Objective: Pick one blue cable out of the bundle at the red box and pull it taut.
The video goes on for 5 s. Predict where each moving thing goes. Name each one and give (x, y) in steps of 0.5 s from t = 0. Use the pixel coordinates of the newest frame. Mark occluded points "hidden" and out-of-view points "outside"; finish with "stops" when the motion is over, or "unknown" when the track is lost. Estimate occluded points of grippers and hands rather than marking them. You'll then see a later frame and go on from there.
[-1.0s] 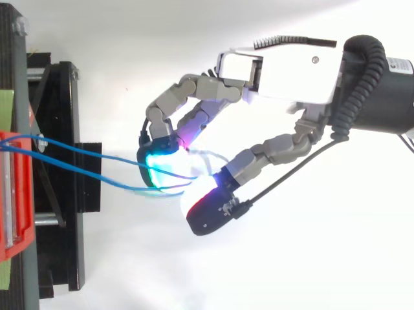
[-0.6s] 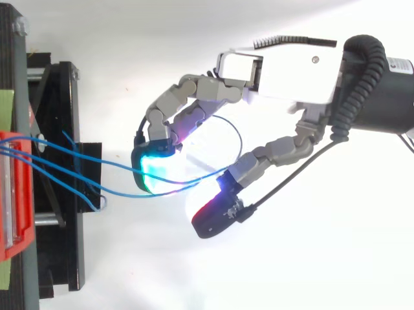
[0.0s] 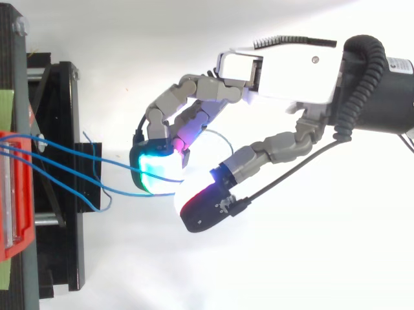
blue cable: (137, 170) (134, 163) (133, 158) (133, 159) (131, 157) (129, 155) (129, 157) (135, 159) (133, 147) (135, 129) (136, 123)
blue cable: (110, 190) (99, 185) (90, 183) (86, 184) (84, 185) (84, 185) (84, 185) (84, 185) (83, 185) (83, 187) (80, 190)
blue cable: (78, 194) (82, 198) (85, 199) (83, 198) (82, 197) (82, 197) (82, 197) (82, 197) (81, 199) (80, 204) (79, 205)
robot's hand: (197, 178) (200, 179) (199, 178) (200, 177) (199, 176) (197, 176) (198, 176) (199, 176) (203, 168) (228, 145) (234, 141)

